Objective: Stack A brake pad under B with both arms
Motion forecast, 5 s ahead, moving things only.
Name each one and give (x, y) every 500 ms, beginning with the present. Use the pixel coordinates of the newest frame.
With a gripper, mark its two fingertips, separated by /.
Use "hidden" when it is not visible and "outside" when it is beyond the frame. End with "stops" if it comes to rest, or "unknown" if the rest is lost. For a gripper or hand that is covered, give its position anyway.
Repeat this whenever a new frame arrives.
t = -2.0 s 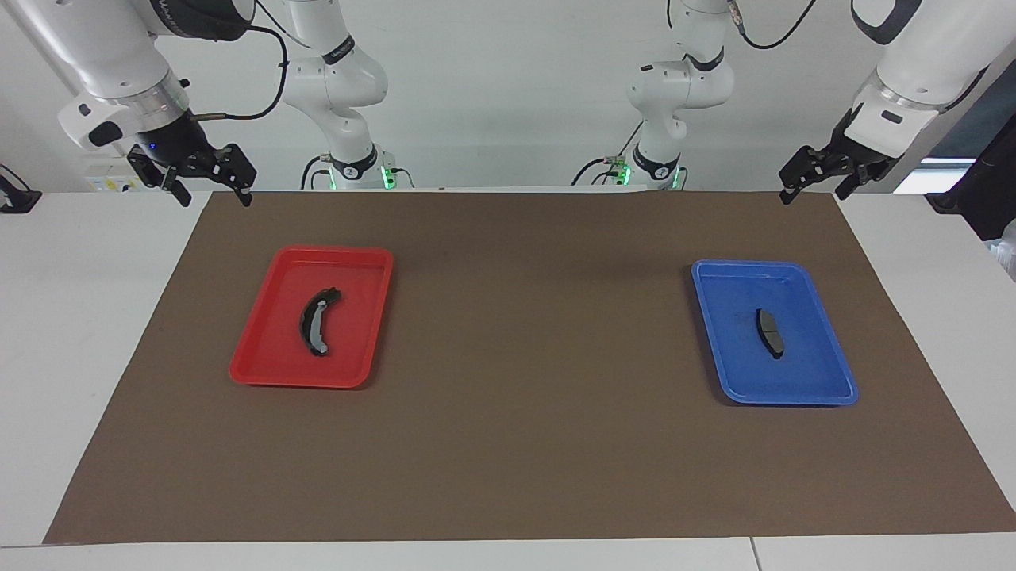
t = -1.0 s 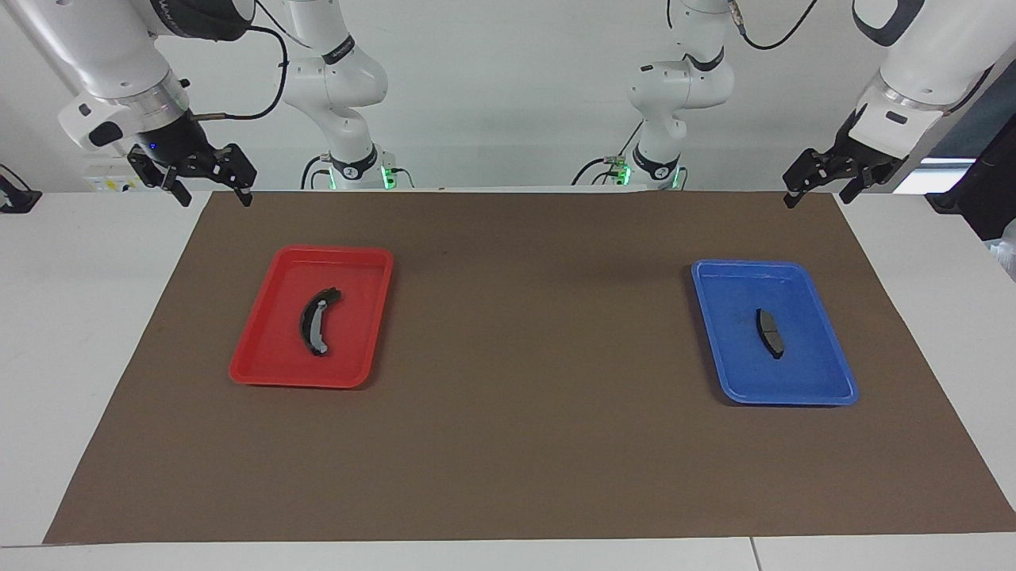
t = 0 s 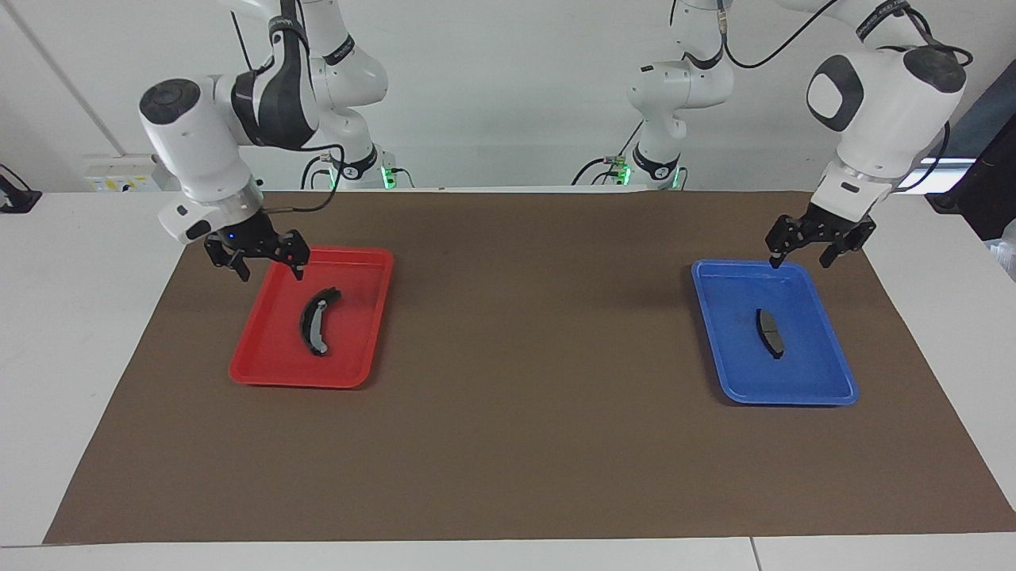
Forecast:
long curved brake pad with grey strip: (317, 320) (317, 320) (317, 320) (317, 320) (317, 320) (314, 322) (302, 321) (294, 317) (290, 312) (333, 307) (461, 293)
small dark brake pad: (770, 332) (770, 332) (770, 332) (770, 330) (773, 319) (701, 315) (614, 313) (566, 317) (558, 320) stops
robot's left gripper: (780, 265)/(827, 263) (783, 313)/(826, 313) (769, 337)/(808, 337) (768, 336)/(792, 335) (773, 323)/(790, 323) (701, 317)/(718, 316) (601, 315)/(617, 313) (552, 322)/(568, 320) (544, 327)/(573, 322) (599, 325)/(641, 318) (719, 307)/(764, 301)
robot's right gripper: (252, 282)/(301, 282) (281, 322)/(325, 321) (287, 322)/(325, 321) (293, 323)/(325, 321) (296, 325)/(323, 324) (300, 327)/(320, 326) (290, 327)/(311, 325) (278, 315)/(300, 313) (278, 311)/(300, 310) (321, 307)/(344, 304) (454, 291)/(475, 288)

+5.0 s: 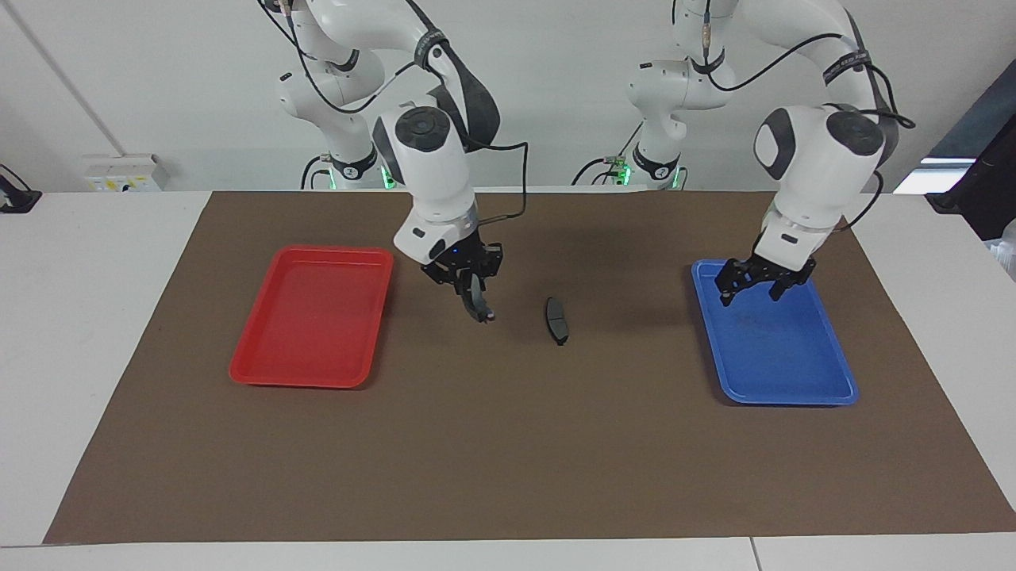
long curved brake pad with grey strip: (473, 292) (545, 310) (552, 318) stops
robot's left gripper: (729, 303)/(774, 297) (804, 238)/(855, 232) (811, 206)/(862, 200) stops
robot's right gripper: (462, 292)/(484, 289) (532, 321)/(552, 318) (539, 323)/(557, 319) (538, 323)/(556, 318) (533, 323)/(557, 316) (505, 316)/(549, 306) (352, 296)/(405, 296) (211, 246)/(266, 248) (176, 217)/(232, 220) (168, 199)/(224, 202) (164, 199)/(218, 201)

